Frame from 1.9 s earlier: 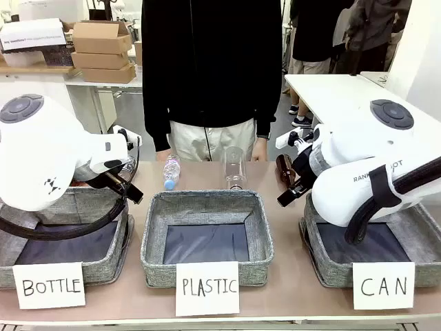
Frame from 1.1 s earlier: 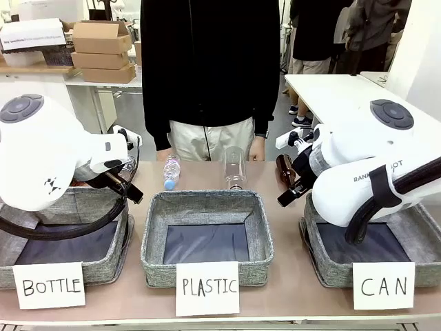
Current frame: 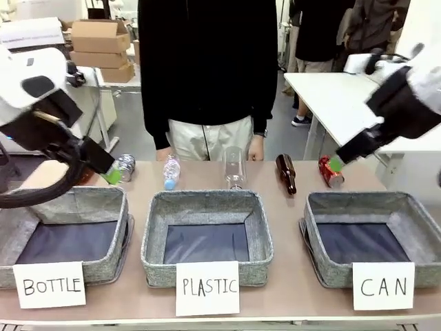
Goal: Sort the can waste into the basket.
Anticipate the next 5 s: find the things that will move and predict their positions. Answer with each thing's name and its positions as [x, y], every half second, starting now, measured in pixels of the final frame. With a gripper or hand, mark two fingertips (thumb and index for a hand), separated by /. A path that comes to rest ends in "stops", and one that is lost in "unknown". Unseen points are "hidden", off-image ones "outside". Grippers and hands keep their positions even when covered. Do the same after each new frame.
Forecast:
small plastic bottle with blue cap: [172, 172] [172, 172] [172, 172] [172, 172] [175, 168] [188, 141] [202, 3] [195, 36] [188, 185] [194, 243] [195, 242]
hand on the left: [170, 162]/[165, 169] [171, 162]/[166, 169] [171, 162]/[167, 168] [170, 155]/[166, 162] [178, 154]/[169, 163] [196, 134]/[179, 143] [209, 10]/[205, 9] [206, 45]/[185, 36] [200, 176]/[180, 187] [191, 148]/[179, 156] [174, 135]/[168, 139]
robot's left gripper: [117, 179]/[87, 168] [117, 157]/[94, 158] [26, 89]/[48, 125] [2, 86]/[28, 127] outside/[27, 121] stops
robot's right gripper: [362, 155]/[333, 166] [341, 180]/[320, 176] [384, 185]/[391, 142] [400, 173]/[410, 126] [397, 178]/[408, 129] [398, 178]/[408, 129] [380, 181]/[361, 156] [400, 185]/[371, 171] [387, 167]/[355, 158] [356, 162]/[326, 161] [357, 155]/[327, 155]

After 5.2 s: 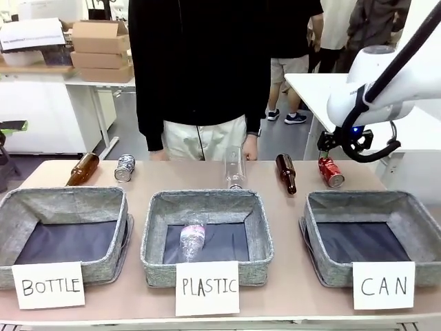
small plastic bottle with blue cap: [192, 242] [192, 242] [191, 242] [191, 242] [191, 242] [191, 242] [191, 242] [188, 241] [175, 239] stops
large clear plastic bottle: [235, 170] [235, 170] [235, 170] [235, 170] [235, 170] [223, 43] [210, 46] [210, 226] [212, 237] stops
red can: [331, 172] [331, 172] [332, 172] [332, 173] [332, 173] [346, 163] [398, 177] [389, 196] [367, 237] [378, 250] [378, 250]
hand on the left: [166, 162]/[161, 169] [165, 161]/[160, 168] [166, 160]/[161, 168] [175, 161]/[170, 169] [176, 161]/[170, 169] [175, 162]/[169, 170] [172, 162]/[167, 170] [168, 159]/[163, 167] [167, 160]/[163, 168] [165, 161]/[160, 169] [162, 161]/[156, 169]
hand on the right: [243, 156]/[247, 161] [241, 156]/[245, 160] [243, 152]/[247, 157] [246, 135]/[249, 141] [220, 161]/[245, 170] [210, 50]/[239, 38] [200, 61]/[229, 34] [214, 199]/[227, 209] [222, 192]/[239, 201] [239, 139]/[242, 147] [233, 159]/[238, 164]
robot's right gripper: [354, 158]/[326, 157] [342, 163]/[317, 163] [339, 171]/[315, 170] [335, 173]/[320, 173] [334, 173]/[320, 173] [345, 153]/[330, 152] [387, 174]/[377, 177] [386, 185]/[372, 188] [386, 183]/[370, 187] [387, 181]/[370, 185] [375, 157]/[368, 137]

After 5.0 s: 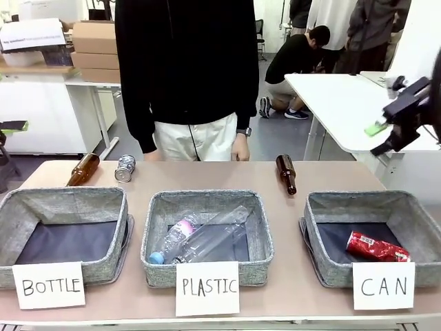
dark brown glass bottle: [287, 174] [287, 174] [287, 174] [287, 174] [268, 150] [236, 110] [214, 28] [216, 30] [178, 55] [139, 80] [105, 116]
hand on the left: [162, 161]/[156, 169] [163, 161]/[158, 168] [169, 161]/[163, 169] [174, 160]/[169, 168] [175, 160]/[169, 168] [174, 160]/[169, 168] [175, 160]/[170, 168] [175, 160]/[170, 168] [151, 133]/[140, 139] [128, 107]/[109, 109] [110, 91]/[87, 91]
hand on the right: [233, 159]/[238, 164] [236, 159]/[240, 165] [237, 158]/[241, 165] [262, 158]/[275, 162] [259, 138]/[276, 143] [226, 105]/[241, 112] [209, 28]/[218, 19] [210, 30]/[220, 23] [222, 76]/[230, 73] [233, 121]/[240, 123] [243, 158]/[247, 163]
robot's left gripper: outside/[27, 122] outside/[27, 122] outside/[27, 122] outside/[27, 122] [42, 91]/[49, 125] [112, 130]/[90, 138] [114, 128]/[92, 136] [77, 110]/[60, 125] outside outside outside
robot's right gripper: [375, 157]/[368, 137] [364, 139]/[375, 106] [372, 141]/[381, 109] stops

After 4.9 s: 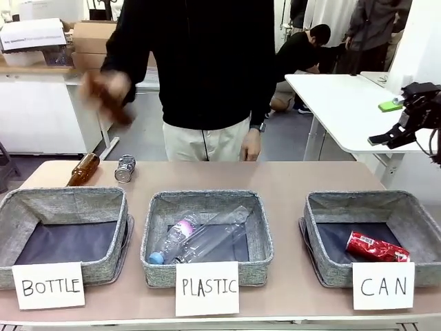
dark brown glass bottle: [108, 100] [91, 178] [78, 240] stops
Pepsi can: [125, 169] [125, 169] [125, 169] [125, 169] [125, 169] [126, 169] [127, 169] [127, 169] [133, 170] [132, 169] [79, 136]
hand on the left: [109, 85]/[85, 85] [113, 112]/[92, 115] [126, 138]/[110, 144] [165, 159]/[160, 167] [165, 159]/[160, 167] [165, 160]/[159, 168] [169, 160]/[163, 167] [172, 159]/[166, 166] [172, 158]/[167, 165] [172, 156]/[167, 162] [153, 148]/[149, 155]
hand on the right: [243, 158]/[247, 163] [243, 158]/[247, 163] [242, 158]/[246, 163] [236, 159]/[241, 165] [233, 159]/[238, 164] [233, 159]/[237, 164] [235, 159]/[239, 164] [239, 159]/[243, 164] stops
robot's left gripper: outside outside outside [52, 93]/[37, 113] [127, 135]/[104, 145] [144, 155]/[121, 162] [148, 171]/[124, 174] [139, 175]/[133, 175] [137, 172]/[135, 173] [138, 172]/[132, 173] [112, 145]/[106, 148]

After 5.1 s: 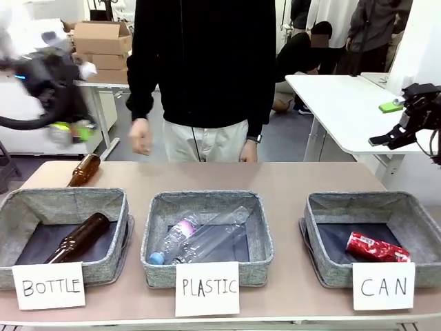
amber glass bottle: [83, 171] [120, 126] [156, 82] [193, 37] [196, 39] [195, 39] [194, 38] [195, 38] [195, 38] [193, 36] [191, 33]
Pepsi can: [69, 130] [137, 129] [204, 129] [272, 128] [366, 186] [352, 163] [351, 179] [344, 208] [338, 238] [336, 243] [336, 242]
hand on the left: [150, 146]/[145, 154] [167, 113]/[161, 119] [185, 80]/[176, 83] [203, 47]/[192, 48] [207, 49]/[189, 37] [206, 49]/[188, 37] [206, 48]/[188, 37] [207, 48]/[188, 36] [207, 48]/[188, 36] [206, 46]/[186, 34] [204, 43]/[184, 32]
robot's left gripper: [91, 140]/[86, 144] [29, 161]/[27, 164] [83, 147]/[80, 149] [281, 130]/[276, 131] [389, 188]/[380, 186] [362, 159]/[354, 158] [378, 177]/[370, 174] [380, 180]/[358, 171] [384, 176]/[353, 166] [338, 145]/[305, 149] [176, 61]/[159, 102]
robot's right gripper: [372, 142]/[381, 110] [372, 142]/[381, 110] [403, 130]/[412, 98] outside outside outside outside outside outside outside outside

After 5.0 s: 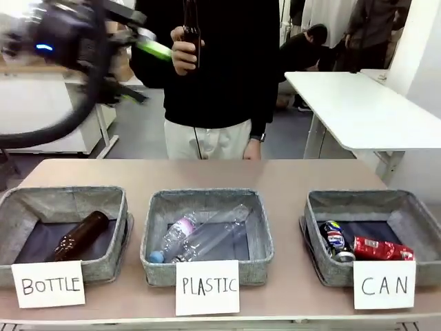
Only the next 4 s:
amber glass bottle: [191, 33] [182, 41] [137, 109] [83, 192] [53, 242] stops
hand on the left: [204, 43]/[184, 32] [196, 51]/[175, 40] [148, 99]/[126, 96] [89, 157]/[67, 164] [101, 155]/[90, 153] [159, 161]/[154, 170] [160, 161]/[154, 170] [167, 161]/[162, 170] [175, 161]/[170, 170]
hand on the right: [245, 158]/[249, 165] [243, 161]/[248, 168] [243, 160]/[247, 166] [243, 158]/[247, 164] [241, 158]/[245, 163] [236, 158]/[241, 164] [240, 158]/[244, 163] [245, 159]/[249, 165] [254, 159]/[258, 166]
robot's left gripper: [176, 61]/[159, 102] [64, 74]/[70, 122] stops
robot's right gripper: outside [366, 98]/[361, 48] [370, 94]/[365, 43] stops

